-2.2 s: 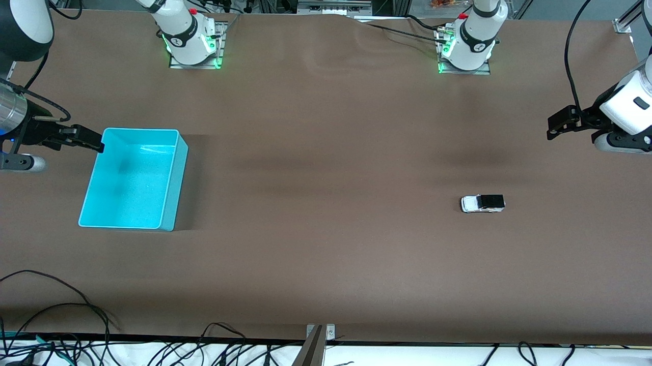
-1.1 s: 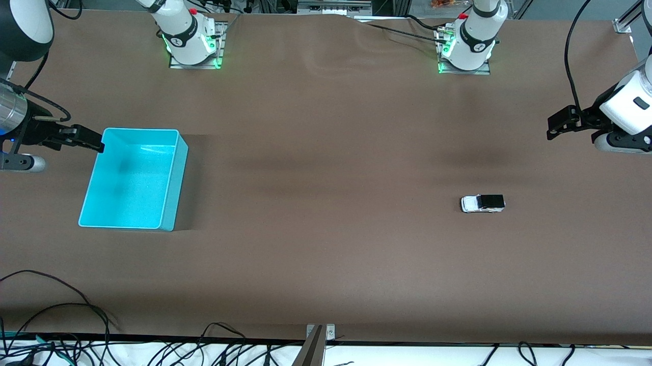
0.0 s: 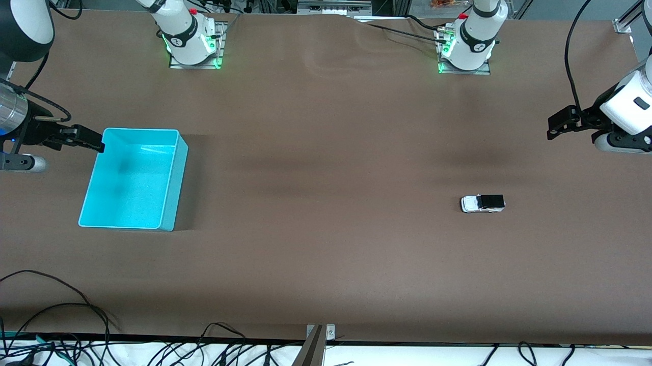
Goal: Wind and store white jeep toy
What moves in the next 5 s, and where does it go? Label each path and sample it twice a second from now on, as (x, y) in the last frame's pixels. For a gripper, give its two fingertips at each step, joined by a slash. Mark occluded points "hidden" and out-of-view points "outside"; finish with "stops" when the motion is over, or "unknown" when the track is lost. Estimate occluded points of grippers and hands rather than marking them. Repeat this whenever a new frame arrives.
robot's left gripper: (550, 135)/(591, 138) (551, 135)/(593, 139) (549, 137)/(590, 140) (539, 141)/(579, 145) (521, 150)/(555, 160) (508, 159)/(536, 176) (497, 178)/(517, 201) (495, 186)/(508, 212) (489, 190)/(498, 215) (485, 195)/(490, 211) (483, 197)/(486, 211)

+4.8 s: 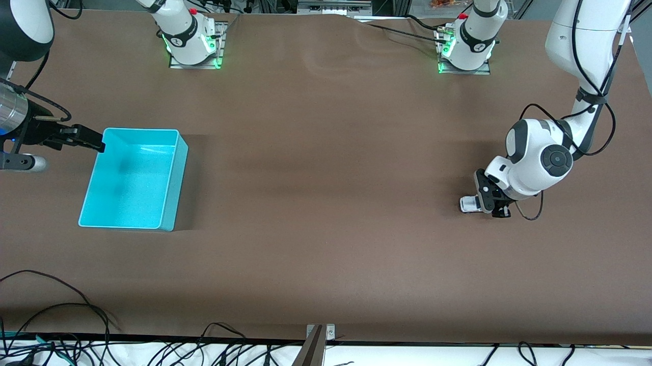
white jeep toy: (482, 204) (478, 202) (478, 202) (488, 203) (510, 205) (541, 205) (556, 205) (560, 205) stops
robot's left gripper: (485, 197)/(488, 211) (482, 197)/(484, 211) (482, 197)/(484, 211) (489, 197)/(492, 211) (514, 199)/(517, 213) (547, 199)/(551, 213) (567, 199)/(571, 213) stops

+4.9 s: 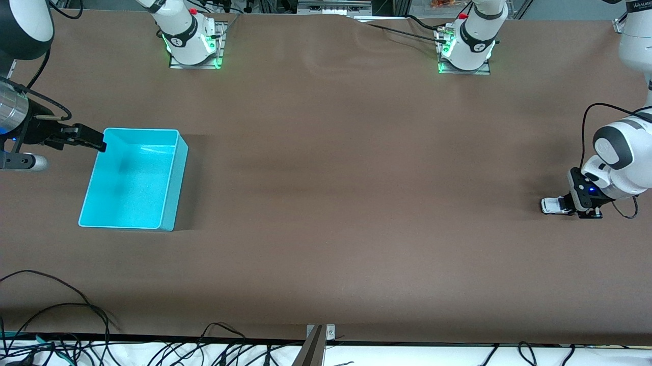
white jeep toy: (562, 205) (566, 205) (566, 205) (566, 205) (559, 204) (526, 204) (457, 205) (363, 207) (253, 211) (194, 214) (190, 215)
robot's left gripper: (568, 199)/(572, 213) (571, 199)/(575, 213) (572, 199)/(576, 213) (570, 197)/(574, 213) (564, 191)/(570, 216) (566, 189)/(572, 215) (560, 184)/(572, 210) (547, 182)/(563, 209) (527, 176)/(547, 203) (499, 163)/(524, 188) (482, 156)/(513, 175)

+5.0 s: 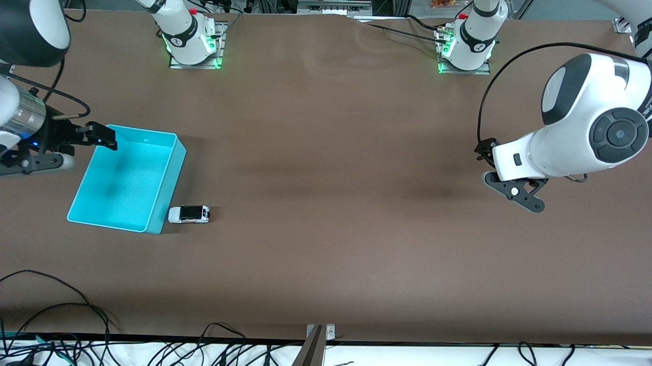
white jeep toy: (189, 215) (189, 215) (189, 215) (189, 215) (189, 215) (189, 215) (195, 215) (176, 208) (142, 193) (131, 170) (134, 163)
robot's left gripper: (482, 156)/(513, 175) (492, 139)/(528, 155) (525, 135)/(566, 147) (534, 130)/(578, 140) (528, 127)/(570, 134) (525, 124)/(566, 126) stops
robot's right gripper: (75, 152)/(114, 146) (107, 180)/(136, 158) (148, 210)/(161, 181) (176, 225)/(182, 196) (185, 226)/(190, 199) (189, 220)/(191, 206) (193, 222)/(196, 207) (172, 217)/(176, 201) (136, 201)/(141, 184) (126, 178)/(130, 162) (132, 169)/(135, 155)

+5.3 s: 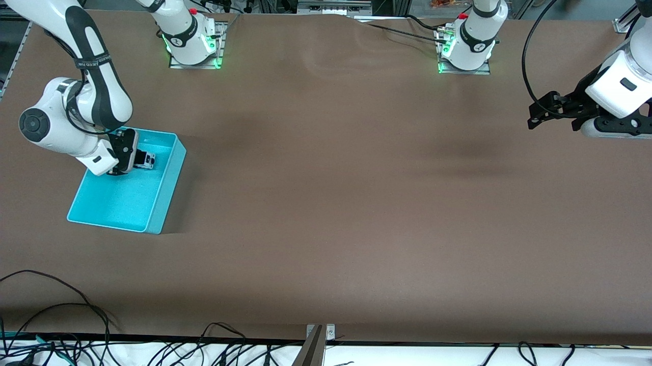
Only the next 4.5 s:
robot's right gripper: (134, 166)/(137, 152) (136, 165)/(139, 152) (133, 173)/(139, 148) (111, 180)/(122, 152) (91, 175)/(117, 151) (70, 162)/(105, 151) (75, 149)/(112, 145) (52, 148)/(93, 149) (40, 143)/(81, 146) (48, 134)/(88, 136)

